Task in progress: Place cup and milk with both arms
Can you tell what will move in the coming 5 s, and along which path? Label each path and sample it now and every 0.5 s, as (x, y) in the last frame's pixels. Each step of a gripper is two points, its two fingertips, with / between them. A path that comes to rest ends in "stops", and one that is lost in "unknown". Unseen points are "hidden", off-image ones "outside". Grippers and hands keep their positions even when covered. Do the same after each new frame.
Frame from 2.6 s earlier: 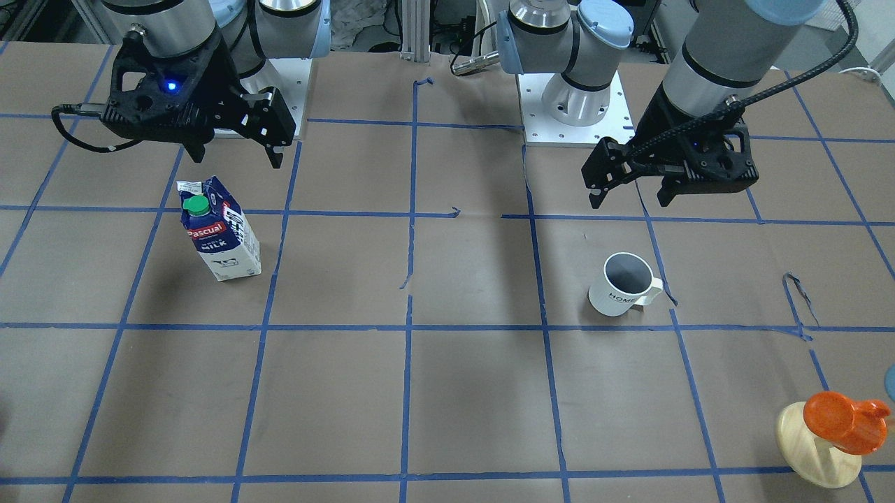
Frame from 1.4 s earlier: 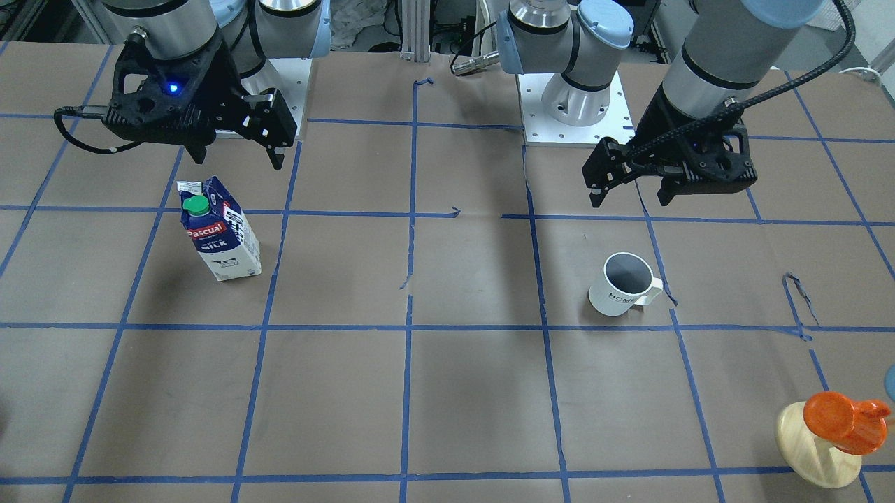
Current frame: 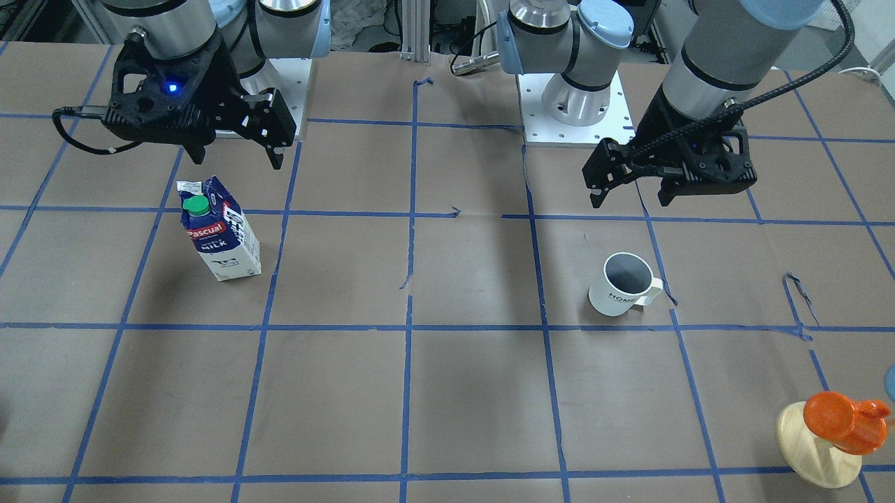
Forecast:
white mug: (622, 285) (622, 285) (622, 285) (622, 285) (622, 285) (623, 286) (626, 290) (628, 293) (592, 304) (524, 318) (447, 328)
robot's left gripper: (658, 201)/(596, 204) (669, 203)/(610, 210) (710, 232)/(657, 249) (690, 267)/(643, 282) (678, 267)/(634, 281) (666, 267)/(626, 280) (649, 273)/(625, 282) (639, 283)/(637, 284) (625, 290)/(623, 291) (539, 305)/(537, 307) (462, 315)/(460, 316)

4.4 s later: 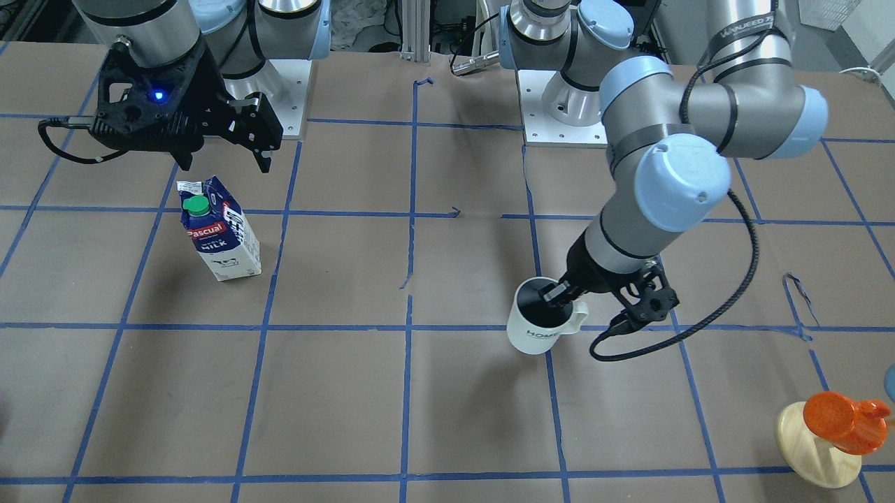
white mug: (543, 316) (457, 327) (438, 329) (425, 329) stops
blue and white milk carton: (220, 231) (220, 231) (220, 231) (220, 231) (220, 231) (220, 231) (220, 234) (220, 237) (247, 254) (293, 280) (337, 305)
robot's left gripper: (560, 301)/(558, 303) (475, 312)/(473, 314) (438, 315)/(436, 317) (443, 309)/(425, 320) (473, 305)/(426, 331) (559, 302)/(504, 320) (621, 290)/(560, 296) (670, 276)/(610, 285) (664, 253)/(605, 262) stops
robot's right gripper: (264, 167)/(192, 165) (264, 168)/(193, 166) (265, 169)/(193, 167) (258, 181)/(188, 182) (229, 220)/(164, 228) (223, 214)/(163, 225) (227, 205)/(175, 216) (225, 210)/(195, 217) (222, 224)/(198, 228) (278, 251)/(255, 252) (347, 279)/(325, 278)

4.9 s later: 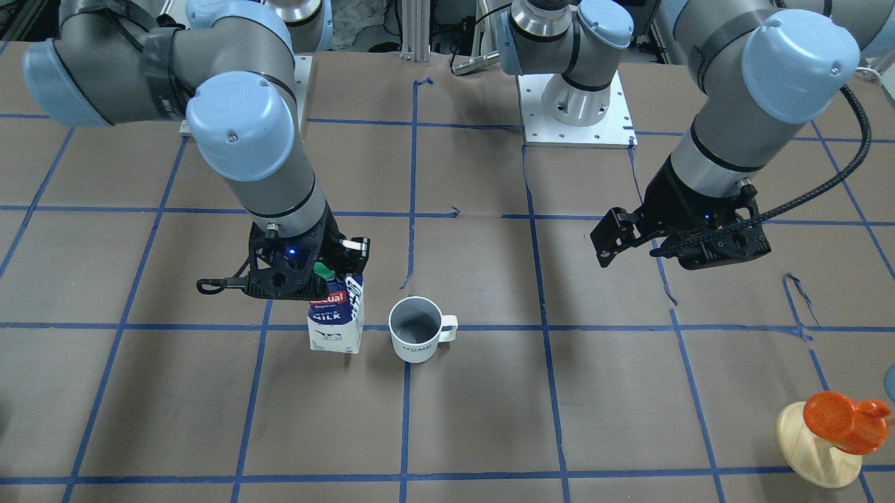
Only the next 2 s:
blue and white milk carton: (334, 303) (357, 320) stops
robot's right gripper: (341, 276)/(319, 276) (362, 291)/(339, 291) (372, 292)/(318, 293) (341, 244)/(271, 244) (279, 179)/(204, 180)

